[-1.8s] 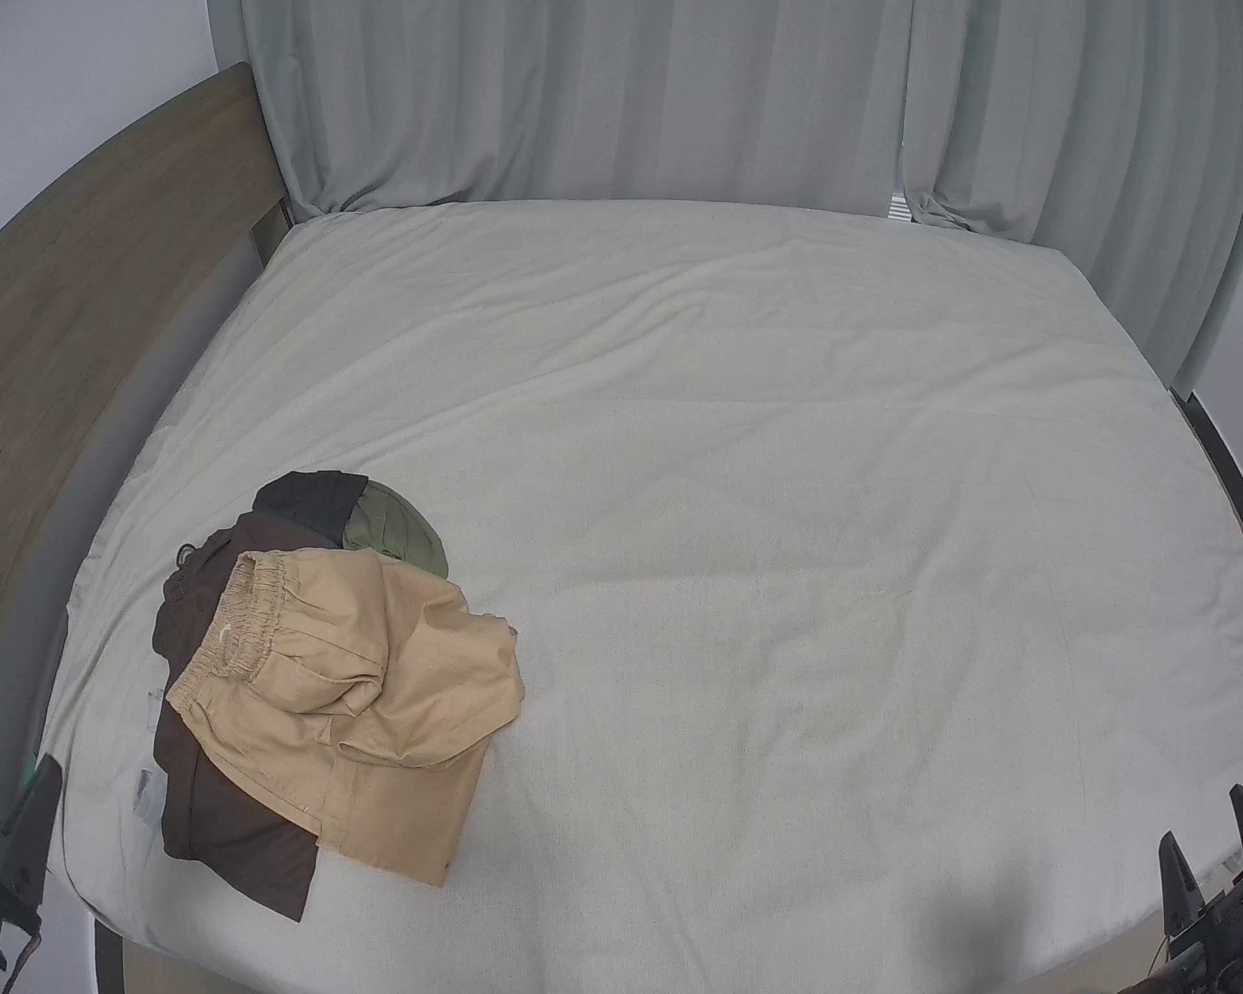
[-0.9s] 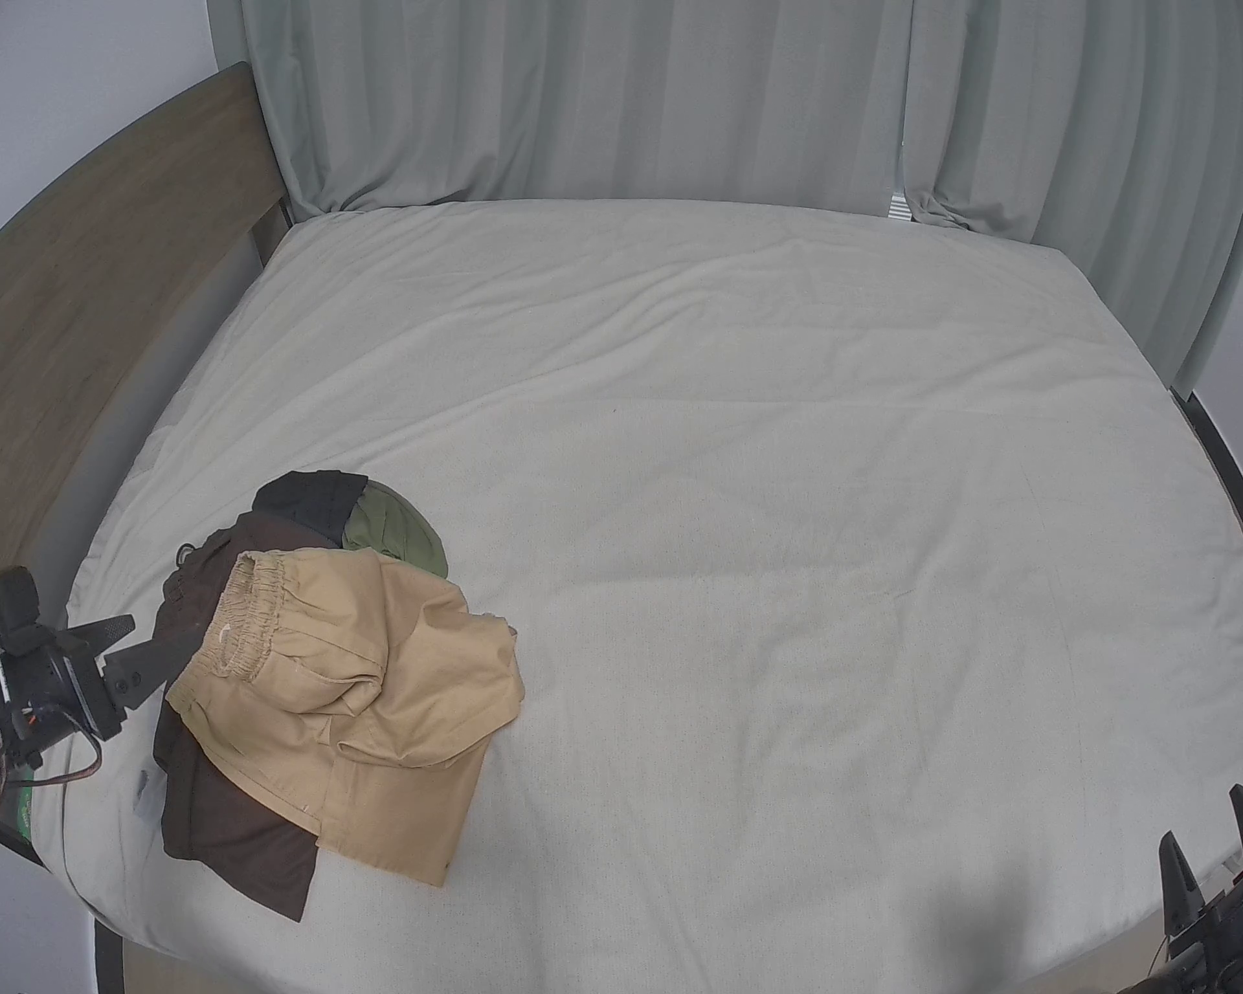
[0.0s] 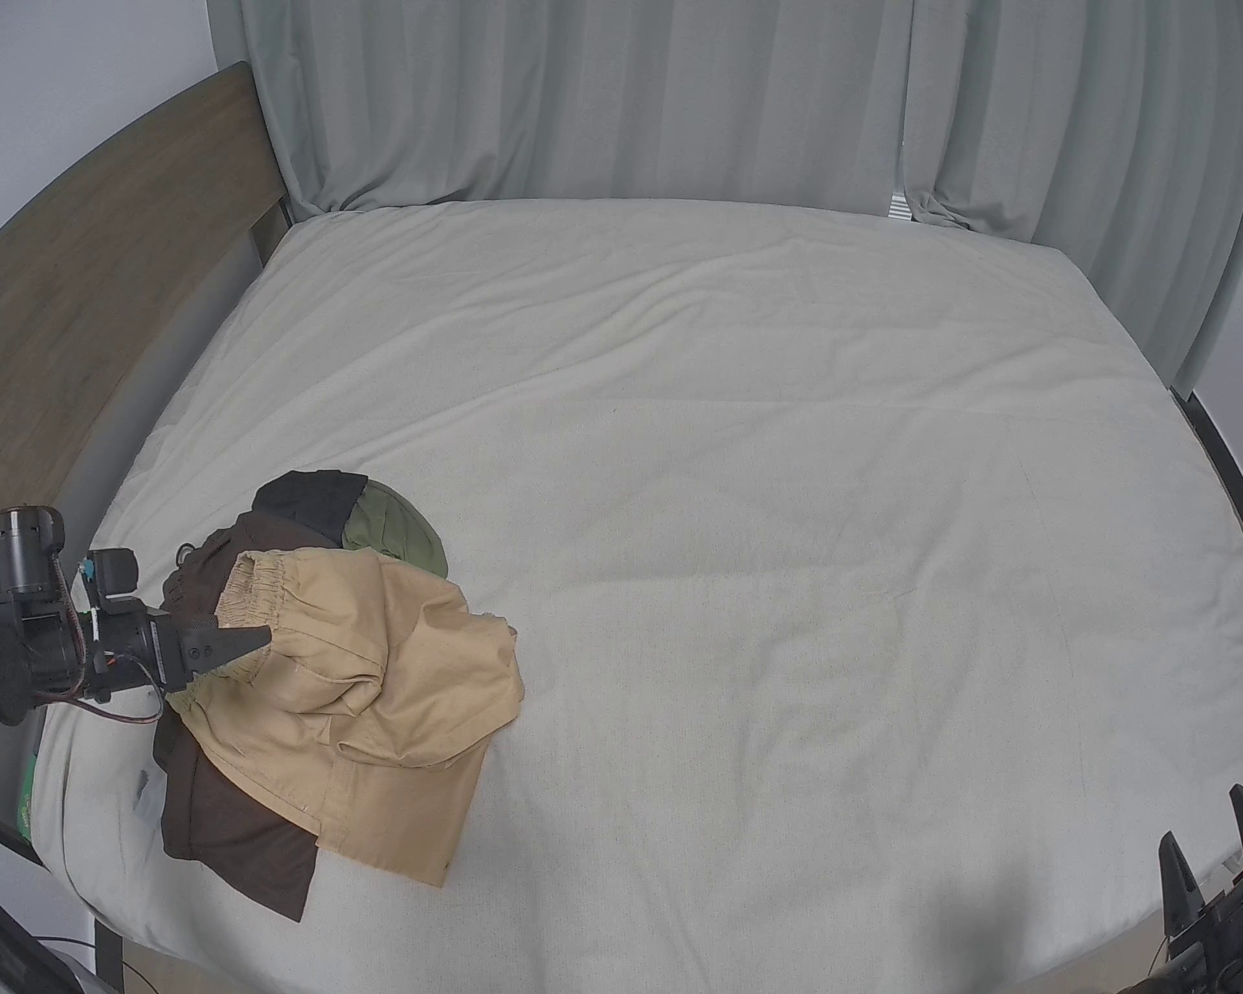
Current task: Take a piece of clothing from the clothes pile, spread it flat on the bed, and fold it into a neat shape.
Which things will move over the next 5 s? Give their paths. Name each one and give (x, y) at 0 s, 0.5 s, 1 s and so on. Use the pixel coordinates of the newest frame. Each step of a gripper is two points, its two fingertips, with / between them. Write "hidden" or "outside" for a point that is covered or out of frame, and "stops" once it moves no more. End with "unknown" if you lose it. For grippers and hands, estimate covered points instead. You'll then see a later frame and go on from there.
tan drawstring shorts: (357, 695) (357, 695) (443, 645) (528, 594) (614, 544) (650, 587) (661, 636) (606, 679) stops
robot's left gripper: (214, 618)/(263, 631) (265, 629)/(303, 642) (320, 628)/(322, 629) (415, 457)/(419, 456) (579, 158)/(582, 150) (753, 105)/(755, 95) (597, 498)/(601, 496) (463, 507)/(466, 507) (479, 525)/(482, 525) (472, 537)/(475, 537) (457, 543)/(460, 543)
robot's right gripper: (1172, 828)/(1236, 784) (1172, 828)/(1236, 784) (1172, 828)/(1236, 784) (1172, 828)/(1236, 784) (1173, 828)/(1236, 784) (1173, 828)/(1236, 784) (1169, 832)/(1234, 786) (1167, 834)/(1232, 787) (1234, 770)/outside (1148, 648)/(1187, 635) (943, 615)/(1005, 627)

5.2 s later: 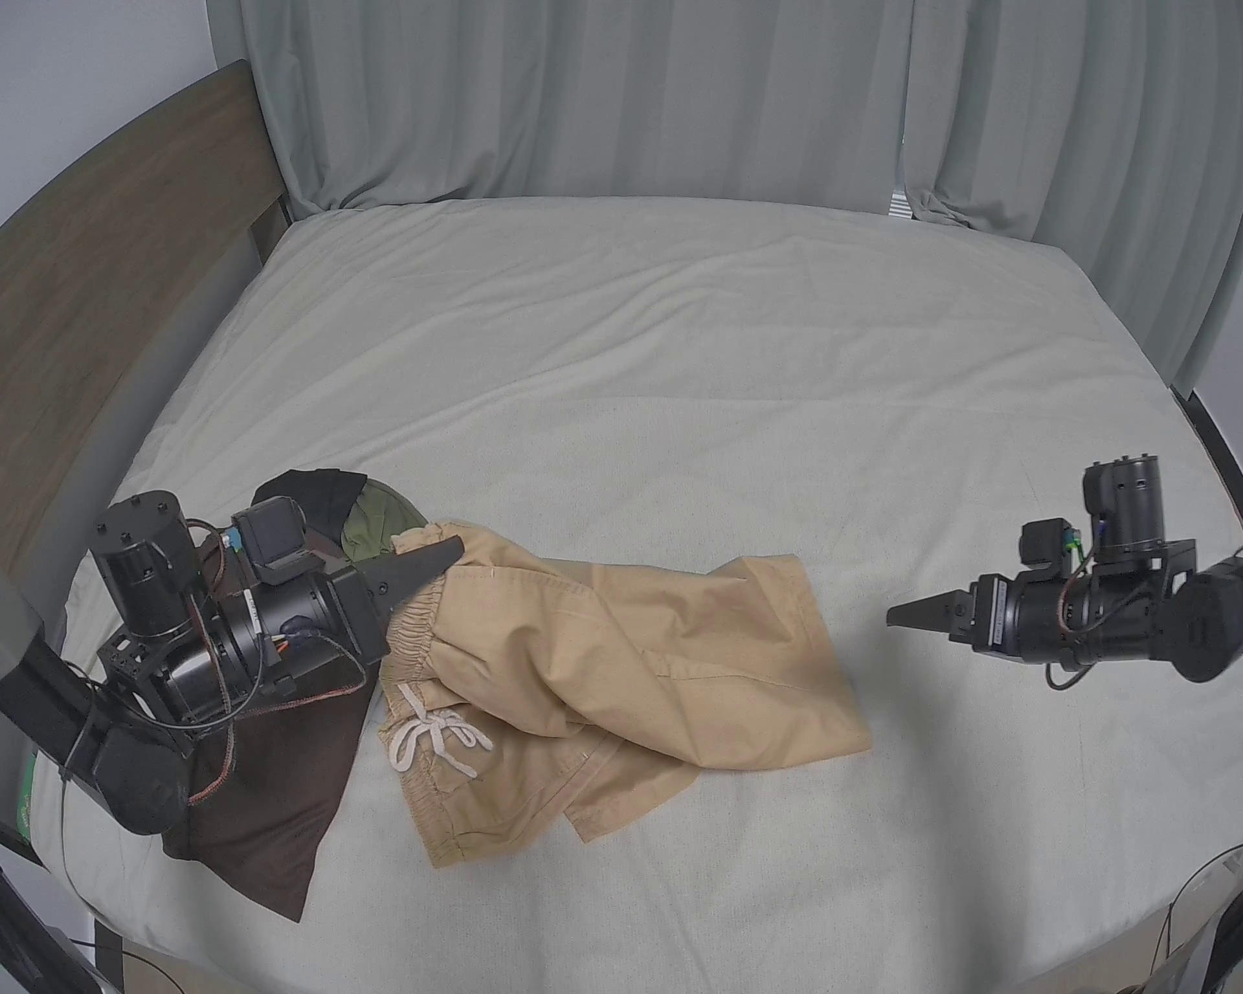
tan drawstring shorts: (596, 683) (594, 683) (594, 684) (592, 686) (592, 686) (592, 687) (592, 689) (586, 686) (585, 687) (583, 683) (590, 612)
robot's left gripper: (453, 542)/(457, 543) (450, 546)/(453, 546) (446, 549)/(450, 549) (444, 547)/(448, 548) (445, 551)/(449, 552) (446, 556)/(449, 557) (447, 561)/(450, 562) (429, 529)/(432, 530) (433, 537)/(436, 538) (431, 522)/(434, 522) (403, 383)/(404, 382)
robot's right gripper: (893, 611)/(955, 627) (840, 633)/(897, 654) (792, 657)/(845, 687) (803, 647)/(848, 680) (803, 638)/(848, 666) (780, 662)/(820, 684) (795, 674)/(797, 675) (800, 666)/(819, 681) (760, 665)/(795, 690) (786, 683)/(788, 685) (863, 591)/(864, 593)

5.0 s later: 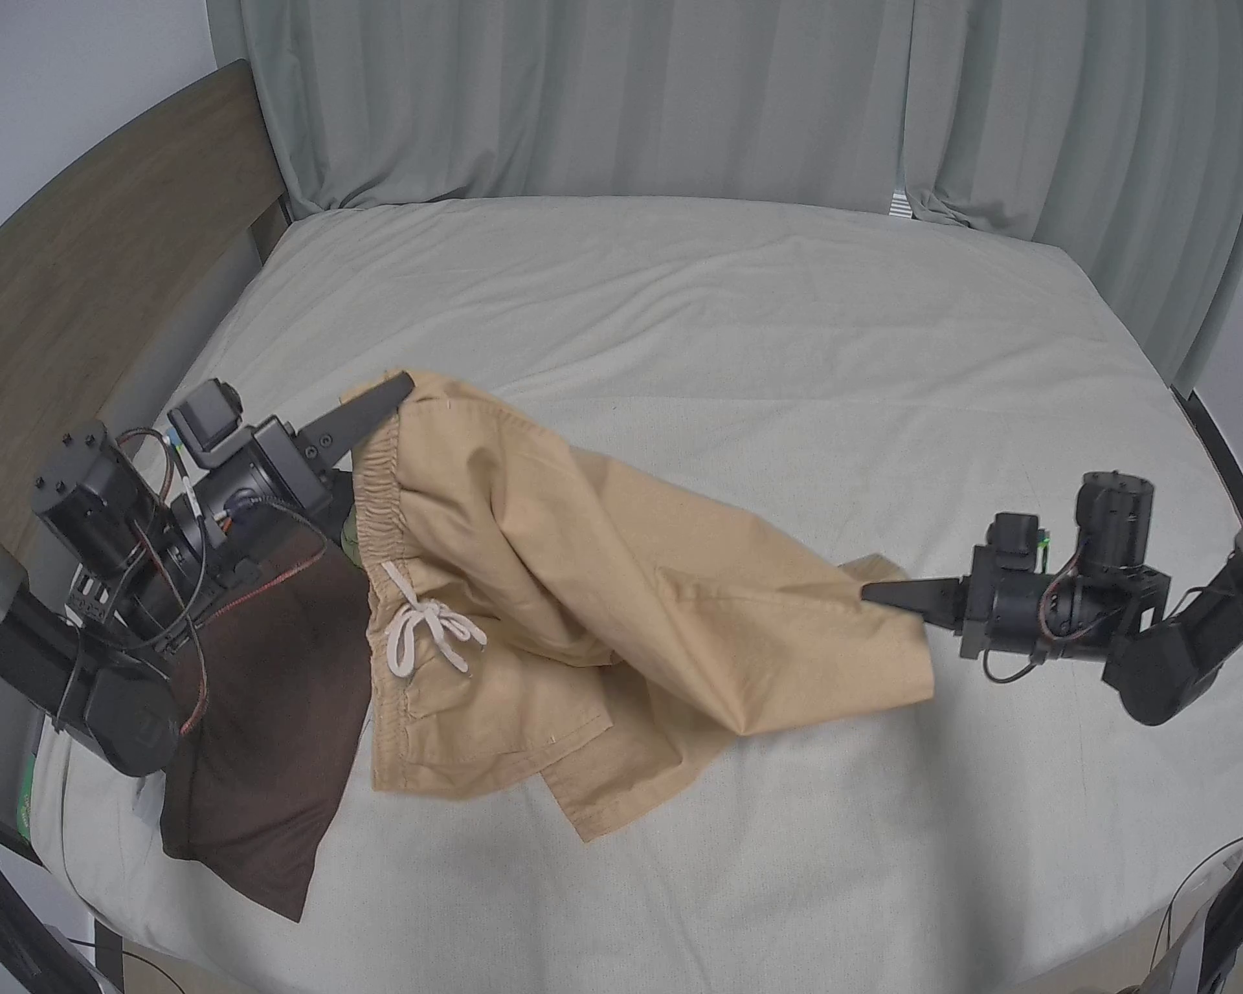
tan drawstring shorts: (590, 612) (588, 623) (581, 642) (577, 652) (577, 652) (575, 652) (575, 652) (581, 625) (618, 553) (633, 520) (632, 521)
robot's left gripper: (403, 383)/(404, 382) (402, 369)/(403, 367) (451, 461)/(453, 460) (453, 474)/(455, 473) (451, 477)/(453, 476) (447, 473)/(449, 472) (445, 474)/(447, 472) (443, 439)/(444, 437) (417, 348)/(419, 346) (378, 339)/(380, 338) (341, 362)/(342, 360)
robot's right gripper: (863, 591)/(864, 593) (923, 554)/(924, 557) (848, 650)/(874, 683) (796, 682)/(832, 705) (792, 677)/(830, 698) (777, 681)/(816, 701) (756, 682)/(778, 693) (812, 619)/(813, 620) (933, 453)/(932, 455) (1022, 365)/(1021, 368) (1031, 374)/(1030, 377)

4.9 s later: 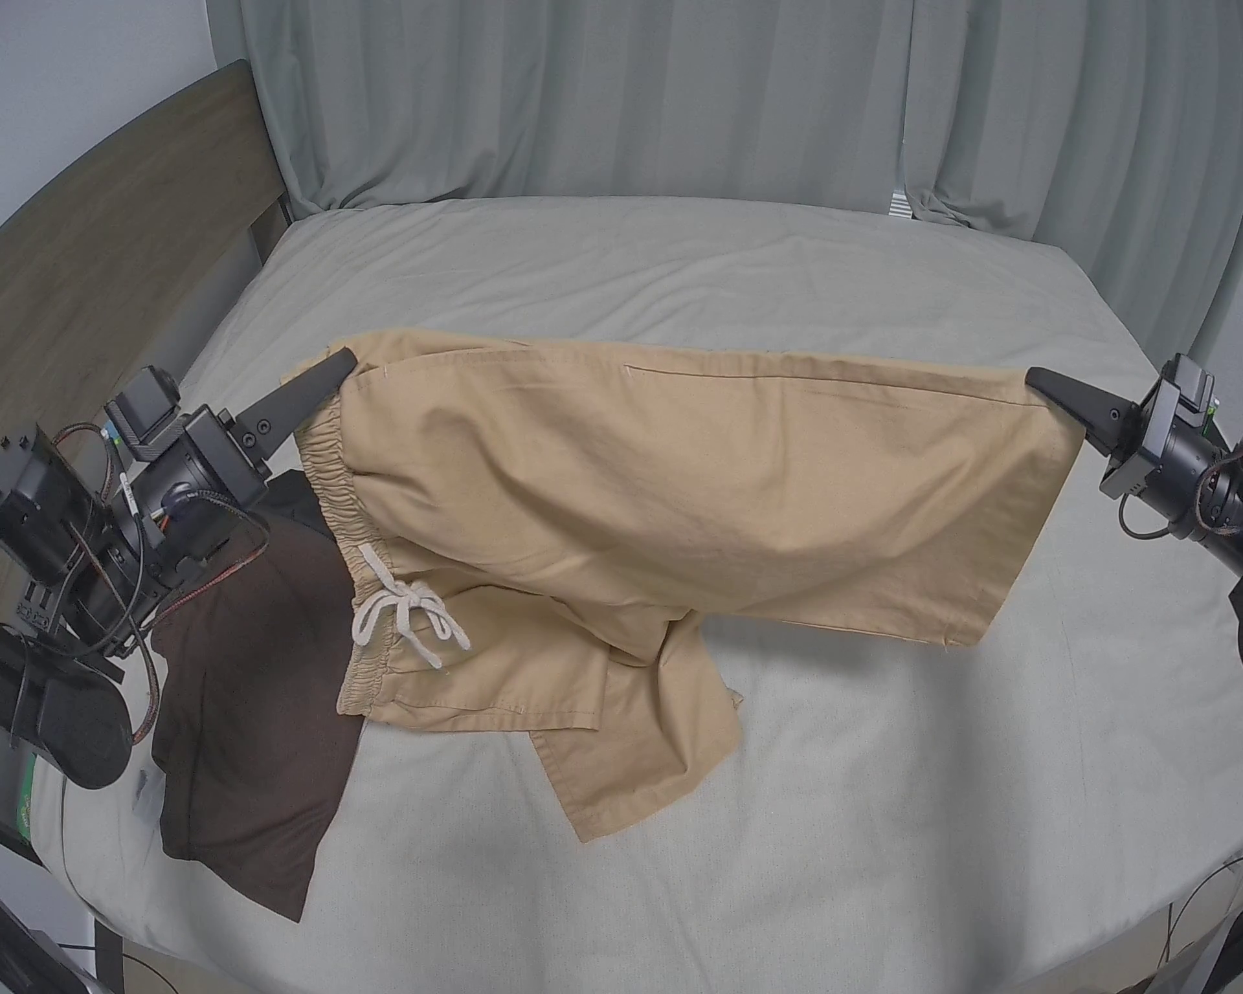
tan drawstring shorts: (633, 524) (625, 511) (621, 503) (608, 530) (595, 558) (592, 570) (592, 575) (592, 575) (592, 575) (605, 575) (617, 575)
robot's left gripper: (343, 357)/(345, 355) (346, 338)/(348, 336) (394, 313)/(396, 311) (431, 311)/(434, 308) (437, 360)/(465, 311) (388, 392)/(417, 338) (369, 470)/(401, 419) (344, 469)/(372, 427) (340, 466)/(367, 425) (338, 465)/(365, 425) (342, 490)/(369, 450)
robot's right gripper: (1034, 369)/(1033, 371) (1001, 366)/(1000, 368) (941, 349)/(942, 351) (901, 353)/(901, 355) (883, 337)/(896, 378) (851, 472)/(870, 511) (793, 583)/(826, 616) (723, 674)/(766, 712) (710, 656)/(744, 701) (739, 659)/(742, 663) (806, 591)/(809, 594)

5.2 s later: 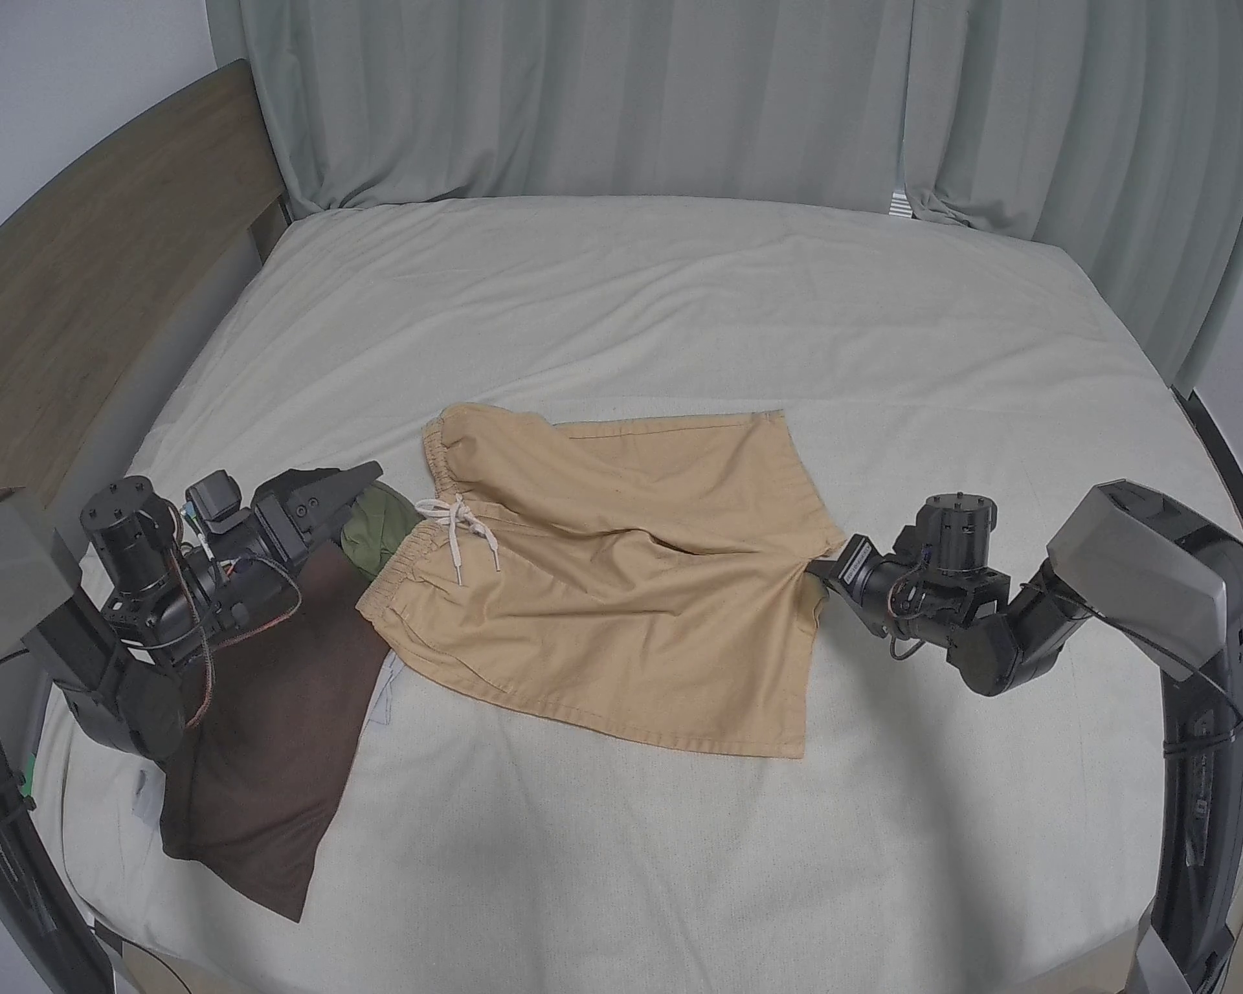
tan drawstring shorts: (621, 575) (623, 573) (623, 573) (623, 573) (623, 573) (623, 573) (623, 573) (623, 575) (627, 579) (629, 605) (628, 631)
robot's left gripper: (346, 507)/(373, 468) (349, 544)/(381, 517) (341, 601)/(379, 578) (343, 612)/(382, 585) (363, 601)/(403, 577) (383, 591)/(386, 589) (386, 576)/(389, 574) (383, 573)/(387, 571) (389, 588)/(392, 586) (394, 641)/(397, 638) (383, 715)/(387, 714)
robot's right gripper: (812, 564)/(815, 567) (802, 529)/(827, 554) (835, 488)/(880, 535) (852, 482)/(895, 529) (853, 493)/(896, 540) (823, 615)/(867, 644) (778, 695)/(824, 716) (765, 720)/(791, 732) (800, 727)/(803, 729) (831, 746)/(834, 747) (856, 782)/(859, 783)

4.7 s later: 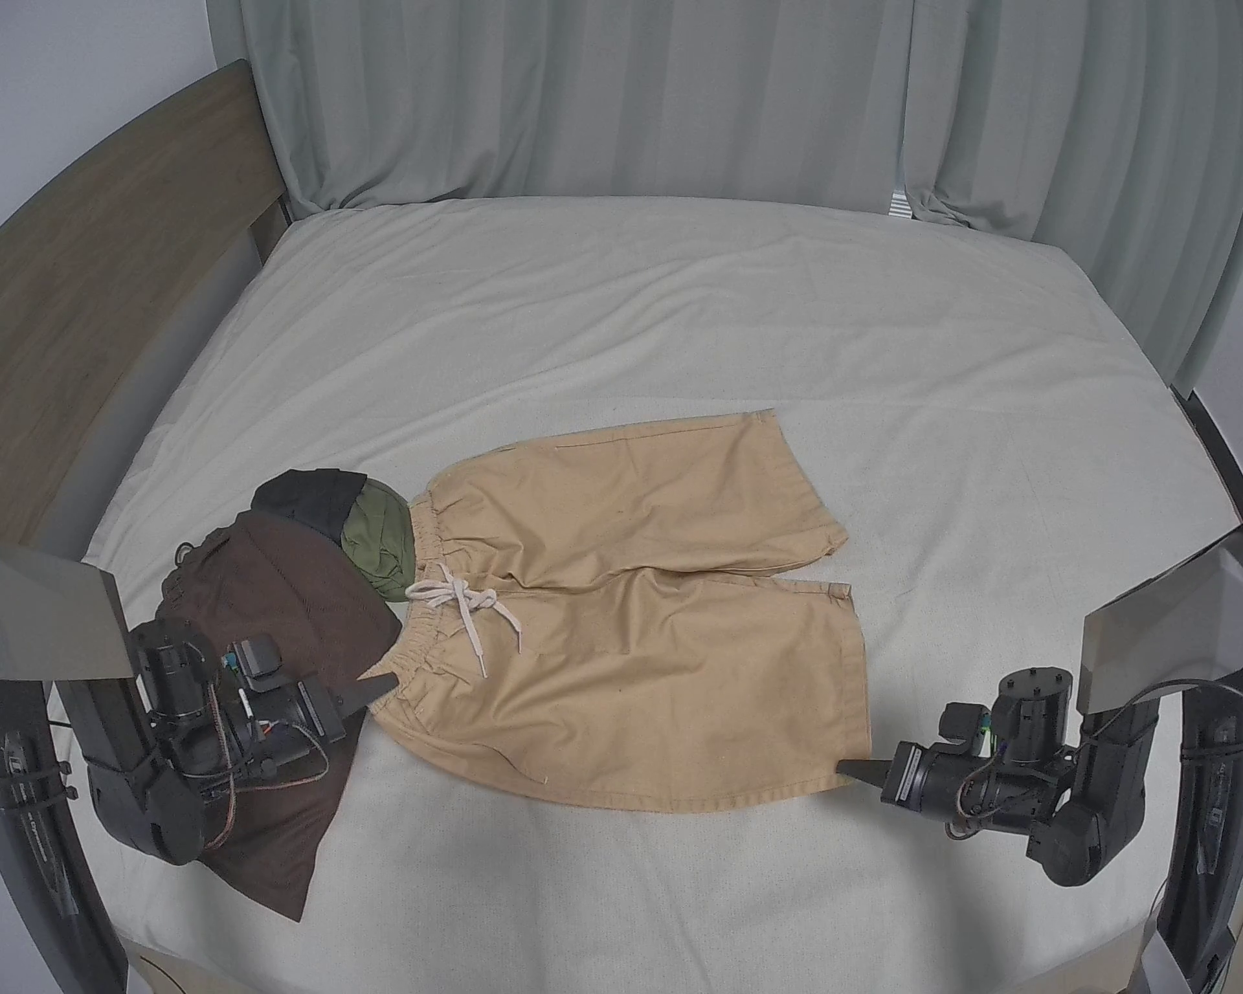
tan drawstring shorts: (629, 615) (627, 641) (625, 666) (618, 632) (618, 591) (628, 554) (629, 547) (620, 550) (606, 559) stops
robot's left gripper: (390, 678)/(394, 676) (379, 742)/(383, 741) (369, 784)/(374, 784) (383, 758)/(388, 759) (390, 578)/(394, 576) (383, 532)/(387, 529) (366, 525)/(370, 522) (360, 533)/(363, 529) (328, 553)/(365, 505) (342, 557)/(384, 511) (366, 577)/(428, 559)
robot's right gripper: (841, 761)/(844, 762) (865, 798)/(868, 799) (874, 810)/(878, 810) (874, 772)/(877, 772) (867, 562)/(869, 564) (836, 395)/(839, 398) (796, 405)/(799, 408) (784, 400)/(787, 402) (768, 376)/(807, 414) (788, 479)/(832, 519) (782, 578)/(831, 615)

